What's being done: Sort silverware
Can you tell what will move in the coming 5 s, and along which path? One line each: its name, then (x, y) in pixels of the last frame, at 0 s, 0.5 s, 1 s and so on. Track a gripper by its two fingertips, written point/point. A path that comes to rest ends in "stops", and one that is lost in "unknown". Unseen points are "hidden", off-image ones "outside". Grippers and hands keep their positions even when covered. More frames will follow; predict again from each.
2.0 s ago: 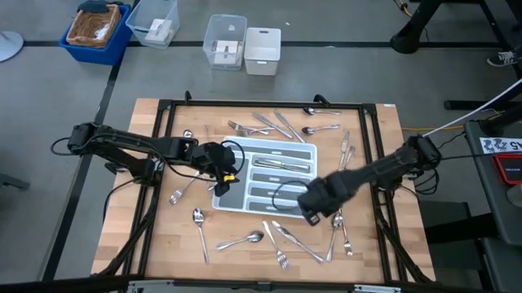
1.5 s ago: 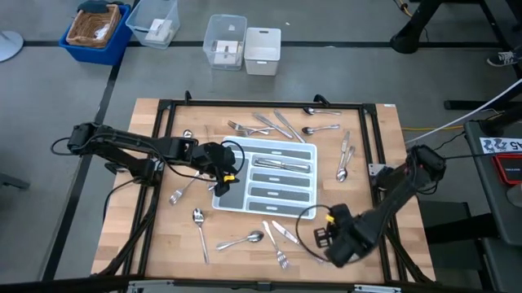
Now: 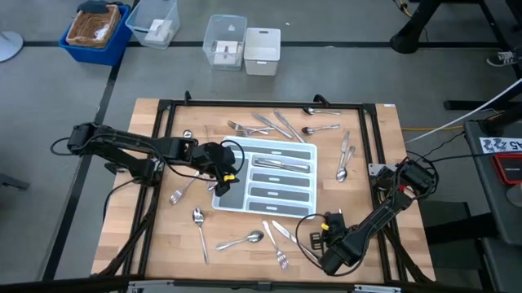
silver spoon: hidden hidden hidden (292, 173) (287, 171) (284, 174) (283, 177) stops
robot's left gripper: (238, 173)/(239, 180) (238, 173)/(239, 180) (236, 188)/(236, 194) (242, 205)/(242, 213) (247, 217)/(248, 224) (249, 225)/(250, 232) (246, 230)/(247, 238) (247, 233)/(246, 241) (245, 235)/(245, 244) (244, 235)/(243, 244) (250, 237)/(250, 246)
robot's right gripper: (330, 236)/(331, 235) (330, 237)/(330, 237) (319, 227)/(319, 227) (299, 180)/(299, 179) (284, 173)/(284, 173) (281, 178)/(281, 178) (281, 182)/(282, 176) (278, 177)/(279, 171) (268, 159)/(270, 153) (278, 140)/(280, 132) (280, 138)/(282, 131)

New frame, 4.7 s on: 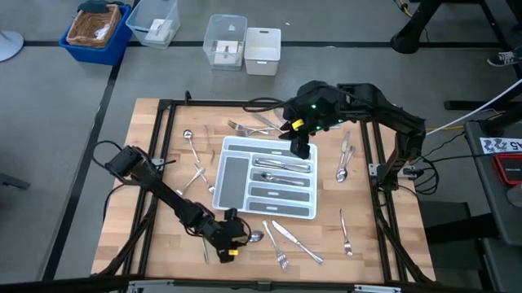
large silver spoon: (241, 240) (244, 241) (252, 229) (262, 212) (272, 184) (276, 175) stops
robot's left gripper: (248, 236)/(247, 244) (249, 236)/(249, 244) (251, 242)/(251, 242) (265, 223)/(265, 223) (280, 170)/(280, 171) (282, 176)/(282, 176) (280, 179)/(279, 180) (280, 178)/(278, 183) (269, 178)/(269, 183) (249, 182)/(249, 187) (220, 212)/(220, 216)
robot's right gripper: (280, 138)/(282, 130) (281, 138)/(282, 131) (296, 141)/(298, 134) (311, 146)/(312, 139) (313, 162)/(314, 153) (313, 164)/(317, 157) (311, 195)/(315, 188) (295, 223)/(299, 217) (296, 233)/(299, 227) (299, 233)/(302, 228) (301, 232)/(304, 226)

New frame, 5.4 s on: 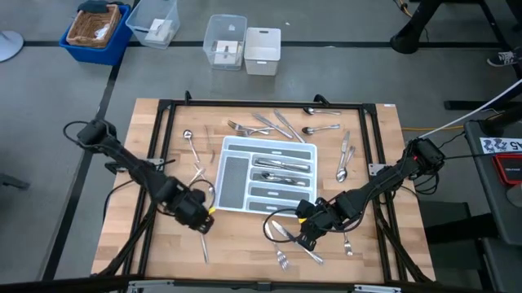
large silver spoon: (201, 234) (201, 234) (202, 234) (201, 233) (222, 193) (242, 163) (256, 168) (269, 174) (275, 176) (279, 177) (287, 181)
robot's left gripper: (195, 225)/(199, 227) (198, 227)/(203, 228) (200, 230)/(204, 230) (202, 231)/(203, 231) (228, 213)/(228, 213) (264, 146)/(265, 146) (272, 168)/(272, 168) (274, 176)/(274, 177) (275, 176)/(275, 177) (273, 175)/(273, 176) (268, 174)/(269, 180)
robot's right gripper: (301, 232)/(304, 226) (302, 232)/(305, 226) (304, 232)/(307, 226) (309, 234)/(312, 228) (320, 208)/(324, 202) (328, 197)/(333, 192) (345, 190)/(351, 187) (344, 188)/(350, 186) (340, 179)/(347, 179) (338, 170)/(345, 170) (338, 170)/(345, 170)

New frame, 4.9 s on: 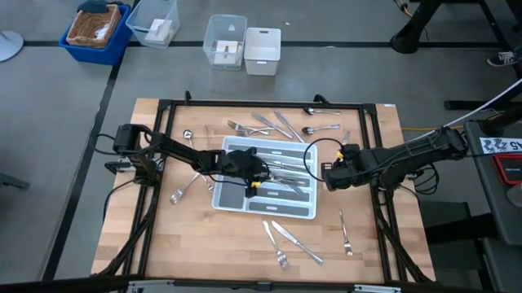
robot's left gripper: (271, 173)/(271, 179) (271, 171)/(271, 178) (276, 174)/(275, 181) (276, 176)/(274, 182) (246, 172)/(244, 179) (238, 166)/(236, 173) (236, 166)/(235, 173) (236, 166)/(235, 173) (234, 166)/(233, 173) (188, 173)/(192, 178) (187, 178)/(191, 182)
robot's right gripper: (338, 170)/(345, 170) (338, 170)/(345, 170) (334, 169)/(341, 169) (302, 179)/(308, 176) (290, 186)/(295, 181) (288, 188)/(292, 183) (287, 186)/(291, 183) (287, 186)/(287, 186) (286, 185)/(286, 184) (292, 164)/(293, 163) (297, 155)/(297, 154)

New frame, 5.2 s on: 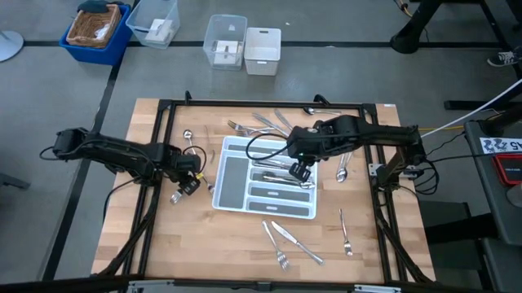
silver fork: (184, 188) (184, 186) (193, 187) (218, 189) (246, 192) (270, 195) (278, 201) (285, 206) (285, 206) (285, 203) (286, 196)
robot's left gripper: (185, 180)/(189, 184) (185, 185)/(187, 186) (193, 191)/(194, 191) (254, 165)/(254, 165) (270, 186)/(270, 186) (273, 196)/(273, 199) (276, 191)/(276, 197) (276, 202)/(274, 208) (277, 197)/(275, 204) (273, 192)/(271, 199) (271, 193)/(270, 200)
robot's right gripper: (299, 154)/(300, 153) (304, 153)/(304, 151) (316, 137)/(317, 136) (330, 136)/(332, 135) (340, 172)/(341, 171) (341, 196)/(342, 195) (342, 213)/(343, 212) (337, 225)/(338, 225) (304, 232)/(305, 231) (296, 220)/(297, 219) (306, 209)/(307, 208)

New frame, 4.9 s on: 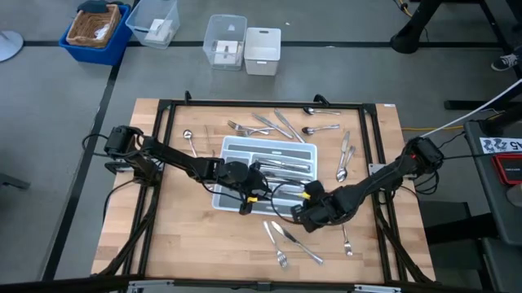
small silver fork: (345, 234) (345, 234) (345, 234) hidden hidden hidden (302, 207) (289, 182) (278, 170) (272, 159) (268, 154)
robot's left gripper: (272, 193)/(270, 200) (266, 203)/(265, 209) (264, 210)/(262, 217) (264, 210)/(262, 217) (264, 209)/(261, 215) (258, 192)/(255, 198) (254, 183)/(253, 189) (264, 180)/(263, 186) (264, 173)/(264, 180) (264, 166)/(265, 172) (264, 158)/(265, 163)
robot's right gripper: (304, 205)/(305, 205) (311, 227)/(312, 226) (336, 236)/(342, 235) (343, 234)/(348, 233) (344, 234)/(344, 234) (332, 242)/(333, 242) (301, 207)/(301, 207) (285, 177)/(285, 177) (278, 166)/(278, 166) (271, 154)/(271, 154) (267, 151)/(267, 150)

